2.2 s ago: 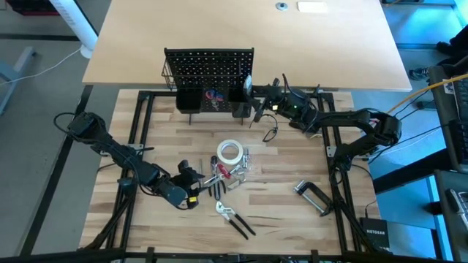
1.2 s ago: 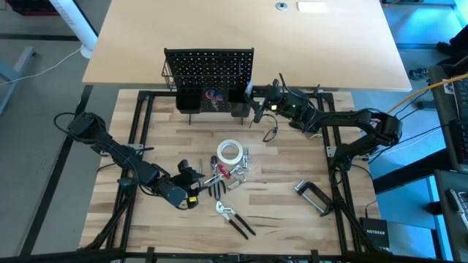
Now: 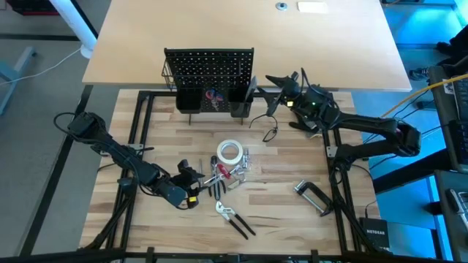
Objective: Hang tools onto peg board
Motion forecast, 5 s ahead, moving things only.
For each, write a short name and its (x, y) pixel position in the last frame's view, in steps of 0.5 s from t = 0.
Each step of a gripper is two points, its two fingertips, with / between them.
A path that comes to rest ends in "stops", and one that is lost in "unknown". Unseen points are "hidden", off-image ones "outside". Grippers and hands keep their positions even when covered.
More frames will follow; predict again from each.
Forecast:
robot's left gripper: (205, 177)/(208, 186) (205, 176)/(208, 186) (206, 176)/(209, 185) (206, 172)/(210, 181) (207, 175)/(210, 183) (205, 175)/(208, 184) (204, 179)/(207, 188) (199, 192)/(201, 202) (198, 203)/(200, 212) (196, 206)/(198, 215) (196, 206)/(198, 215)
robot's right gripper: (258, 88)/(265, 77) (260, 153)/(260, 139) (256, 187)/(256, 173) (252, 185)/(253, 172) (251, 185)/(252, 172) (251, 185)/(252, 172) (251, 188)/(252, 174) (249, 213)/(249, 198) (242, 230)/(243, 215) (242, 227)/(244, 214) (242, 223)/(245, 213)

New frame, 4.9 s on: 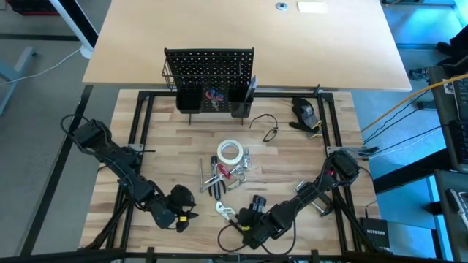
black-handled groove-joint pliers: (235, 219) (235, 219) (236, 219) (237, 219) (240, 214) (242, 210) (246, 194) (240, 183) (239, 184) (239, 182) (236, 178)
robot's left gripper: (196, 206)/(198, 215) (196, 205)/(198, 214) (196, 205)/(198, 214) (196, 205)/(198, 214) (198, 206)/(200, 215) (215, 202)/(214, 214) (224, 186)/(224, 198) (227, 176)/(228, 187) (228, 166)/(228, 175) (230, 167)/(230, 176) (231, 167)/(231, 177)
robot's right gripper: (241, 224)/(245, 212) (242, 223)/(245, 214) (242, 223)/(244, 215) (244, 219)/(244, 217) (247, 212)/(248, 209) (250, 209)/(251, 206) (254, 191)/(255, 189) (250, 176)/(251, 173) (250, 173)/(251, 170) (245, 174)/(246, 171) (242, 178)/(243, 175)

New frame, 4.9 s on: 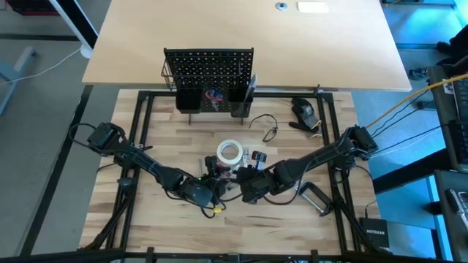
black-handled groove-joint pliers: (236, 178) (235, 176) (238, 174) (236, 170) (233, 170) (235, 173) (238, 174) (232, 183) (232, 186) (234, 188) (235, 180)
robot's left gripper: (231, 167)/(231, 177) (230, 169)/(231, 175) (231, 172)/(231, 172) (229, 172)/(229, 172) (216, 168)/(216, 168) (213, 172)/(213, 172) (218, 172)/(218, 172) (207, 178)/(207, 179) (208, 180)/(208, 180) (215, 181)/(215, 181) (229, 183)/(229, 183)
robot's right gripper: (242, 177)/(243, 175) (241, 180)/(242, 178) (238, 186)/(239, 180) (263, 181)/(264, 173) (274, 176)/(276, 168) (251, 178)/(252, 169) (245, 175)/(245, 166) (258, 187)/(257, 178) (247, 192)/(246, 188) (247, 194)/(247, 193) (243, 184)/(243, 184)

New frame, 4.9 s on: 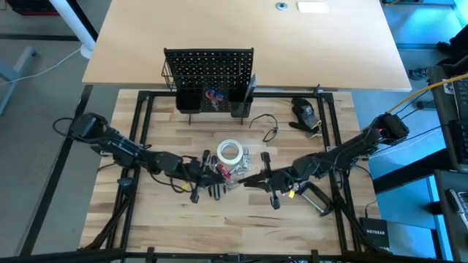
black-handled groove-joint pliers: (233, 181) (244, 178) (246, 174) (246, 174) (246, 174) (246, 175) (247, 175) (247, 169) (249, 138) (245, 102) (246, 88)
robot's left gripper: (225, 182)/(225, 182) (241, 184)/(241, 184) (246, 179)/(246, 179) (246, 179)/(246, 180) (246, 181)/(246, 181) (247, 181)/(247, 182) (247, 181)/(247, 182) (247, 176)/(246, 180) (216, 170)/(217, 176) (208, 165)/(210, 170) (208, 165)/(209, 170)
robot's right gripper: (244, 185)/(244, 184) (243, 183)/(243, 183) (243, 183)/(243, 182) (249, 187)/(248, 183) (255, 179)/(255, 167) (240, 176)/(241, 165) (237, 174)/(237, 170) (237, 171)/(237, 168) (240, 135)/(242, 133) (241, 88)/(243, 86) (241, 76)/(244, 74)

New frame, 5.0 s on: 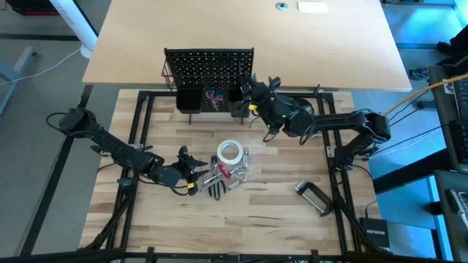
robot's left gripper: (208, 165)/(209, 170) (208, 165)/(209, 170) (208, 165)/(209, 170) (208, 165)/(209, 170) (208, 165)/(209, 170) (208, 165)/(209, 171) (208, 166)/(209, 171) (208, 167)/(210, 173) (208, 170)/(210, 176) (205, 172)/(206, 177) (200, 181)/(201, 186)
robot's right gripper: (241, 76)/(244, 74) (243, 76)/(246, 75) (243, 77)/(246, 76) (242, 78)/(249, 75) (241, 80)/(249, 76) (245, 121)/(251, 114) (257, 182)/(258, 173) (262, 191)/(263, 183) (250, 196)/(250, 189) (237, 189)/(237, 182) (237, 190)/(237, 183)

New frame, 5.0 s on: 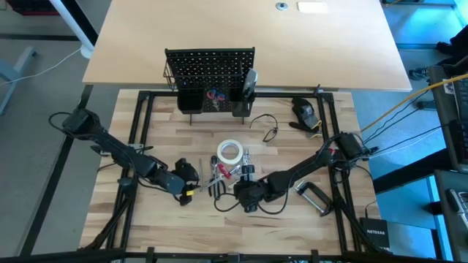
thin metal tool: (201, 173) (201, 173) (203, 172) (204, 171) (203, 171) (202, 173) (201, 175) (201, 175) (204, 172) (206, 175) (207, 186)
robot's left gripper: (200, 181)/(201, 186) (206, 188)/(207, 193) (202, 189)/(204, 194) (205, 182)/(206, 188) (205, 179)/(207, 184) (207, 182)/(208, 187) (208, 185)/(210, 190) (206, 186)/(208, 191) (207, 187)/(207, 188) (206, 192)/(207, 194) (205, 199)/(205, 200)

